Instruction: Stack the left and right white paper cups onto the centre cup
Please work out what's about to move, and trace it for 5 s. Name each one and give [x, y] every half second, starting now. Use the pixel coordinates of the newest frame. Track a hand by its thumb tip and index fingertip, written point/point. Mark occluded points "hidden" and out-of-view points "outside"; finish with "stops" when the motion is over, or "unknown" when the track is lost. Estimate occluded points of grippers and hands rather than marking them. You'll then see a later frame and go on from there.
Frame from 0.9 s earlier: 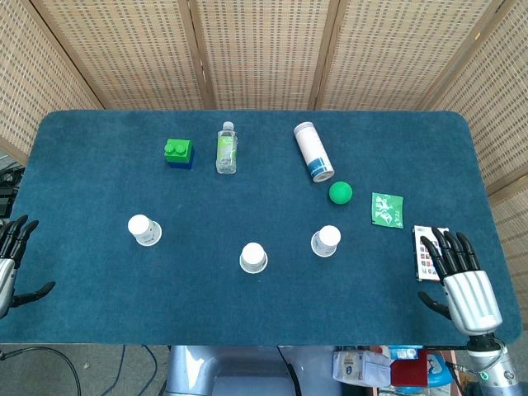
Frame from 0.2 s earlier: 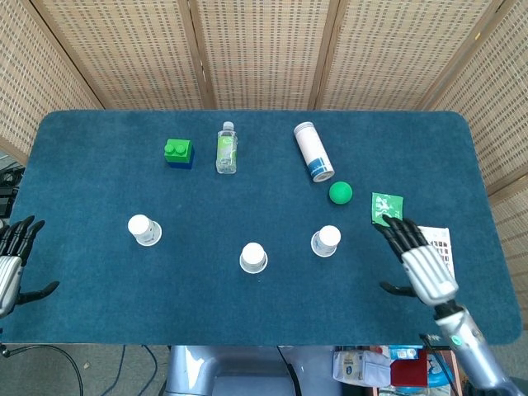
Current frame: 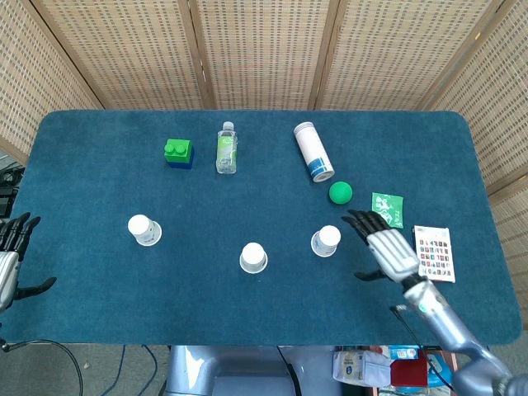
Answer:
white paper cup: [326, 241] [326, 241] [326, 241] [320, 240] [295, 247] [269, 253] [255, 254] stops
left robot hand: [56, 278]/[40, 217] [54, 273]/[38, 213] [55, 272]/[40, 212] [55, 271]/[40, 213] [57, 273]/[42, 214] [57, 273]/[43, 214] [57, 273]/[43, 214] [57, 273]/[43, 214] [58, 272]/[44, 213] [85, 264]/[82, 205] [115, 253]/[119, 197]
right robot hand: [355, 274]/[342, 217] [321, 257]/[305, 214] [330, 253]/[318, 220] [326, 251]/[319, 223] [302, 259]/[293, 230] [276, 266]/[263, 237] [261, 266]/[248, 237] [263, 267]/[244, 235] [277, 265]/[249, 221] [364, 265]/[349, 212] [408, 275]/[405, 219]

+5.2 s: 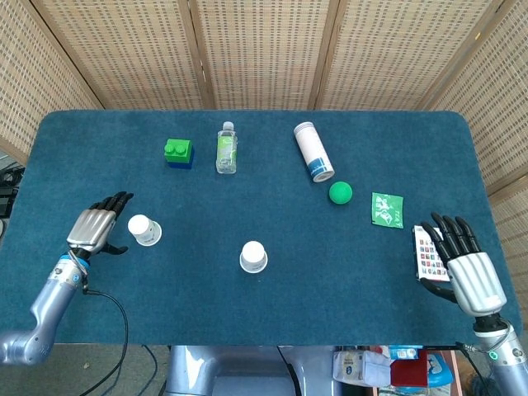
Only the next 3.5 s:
white paper cup: [144, 230] [144, 229] [162, 227] [205, 233] [237, 245] [250, 251] stops
left robot hand: [127, 248]/[133, 195] [138, 242]/[143, 210] [155, 239]/[159, 211] [195, 244]/[207, 217] [225, 254]/[243, 228] [239, 259]/[265, 226] [234, 254]/[266, 204] [220, 243]/[245, 186]
right robot hand: [420, 280]/[422, 224] [426, 276]/[432, 219] [428, 274]/[435, 217] [428, 272]/[436, 216] [430, 271]/[439, 214] [431, 269]/[442, 214] [432, 270]/[444, 215] [434, 271]/[446, 216]

